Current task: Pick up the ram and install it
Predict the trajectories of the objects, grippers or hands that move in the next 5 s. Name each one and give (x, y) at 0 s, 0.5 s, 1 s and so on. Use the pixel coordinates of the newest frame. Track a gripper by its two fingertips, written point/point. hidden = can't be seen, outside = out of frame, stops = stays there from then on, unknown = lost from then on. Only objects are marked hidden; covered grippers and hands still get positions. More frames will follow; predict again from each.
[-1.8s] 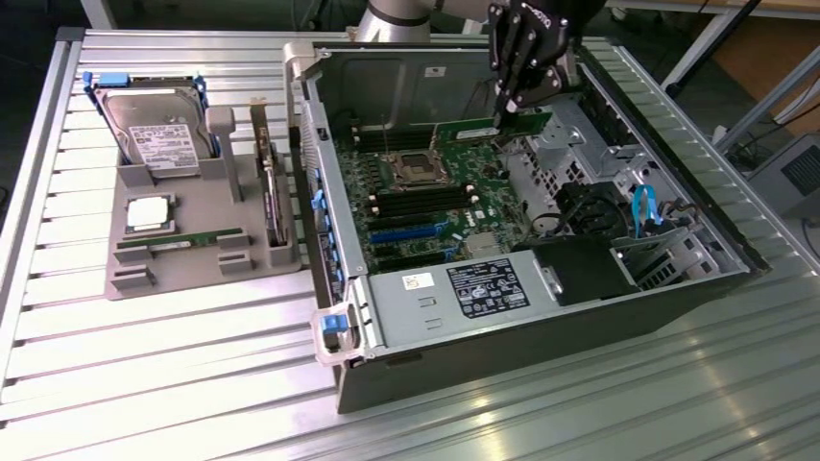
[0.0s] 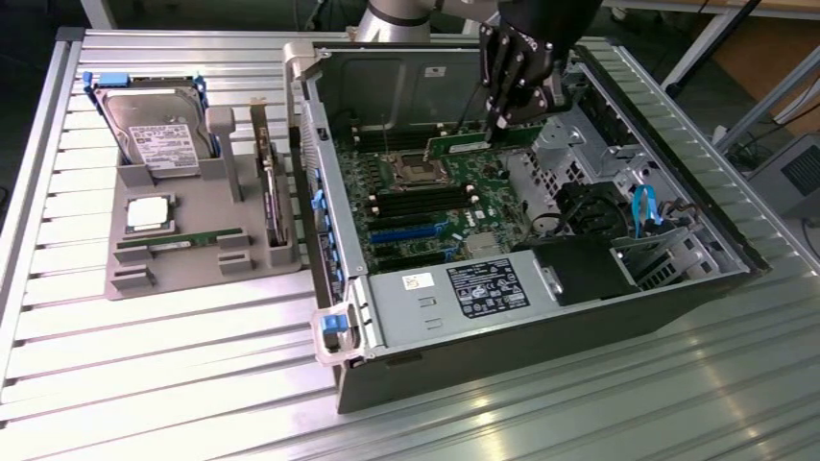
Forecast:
green RAM stick: (484, 141) (482, 146) (480, 150) (479, 154) (476, 159) (473, 165) (470, 166) (467, 163) (465, 166) (459, 169) (455, 172)
black robot gripper: (491, 142)/(489, 136) (489, 147)/(488, 140) (487, 150)/(486, 143) (484, 155)/(483, 149) (481, 160)/(480, 154) (478, 166)/(477, 160) (475, 168)/(474, 161) (472, 165)/(471, 158) (470, 168)/(469, 161) (464, 170)/(463, 164) (460, 173)/(459, 166)

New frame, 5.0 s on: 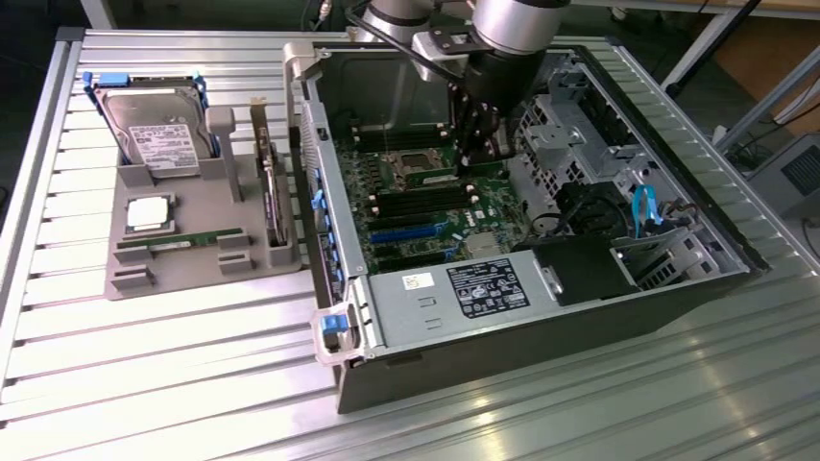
green RAM stick: (455, 172) (450, 177) (446, 182) (442, 184) (438, 187) (434, 190) (430, 192) stops
black robot gripper: (460, 173)/(459, 166) (455, 178)/(454, 172) (451, 183)/(450, 176) (447, 185)/(446, 179) (444, 188)/(442, 181) (440, 190)/(439, 184) (437, 192)/(435, 186) stops

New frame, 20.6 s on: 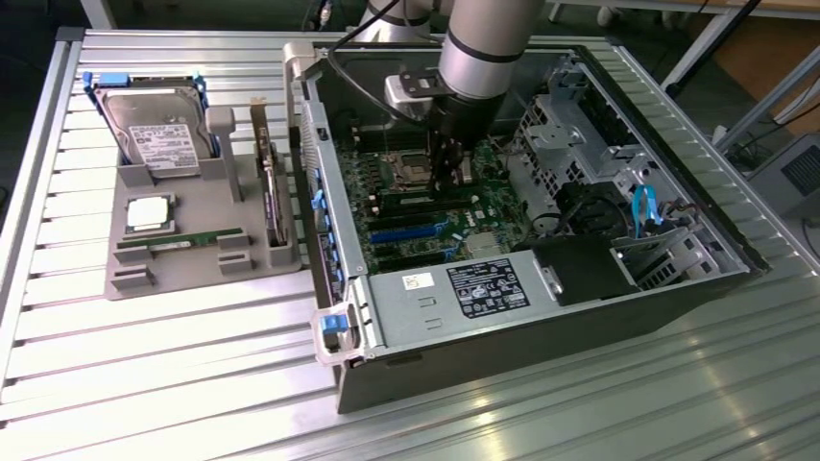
black robot gripper: (434, 197)/(433, 191) (434, 197)/(433, 191) (434, 198)/(433, 191) (434, 199)/(433, 192) (434, 199)/(433, 193) (435, 199)/(434, 192) (438, 196)/(436, 188) (441, 193)/(439, 184) (443, 190)/(441, 180) (446, 187)/(443, 175) (457, 178)/(454, 166)

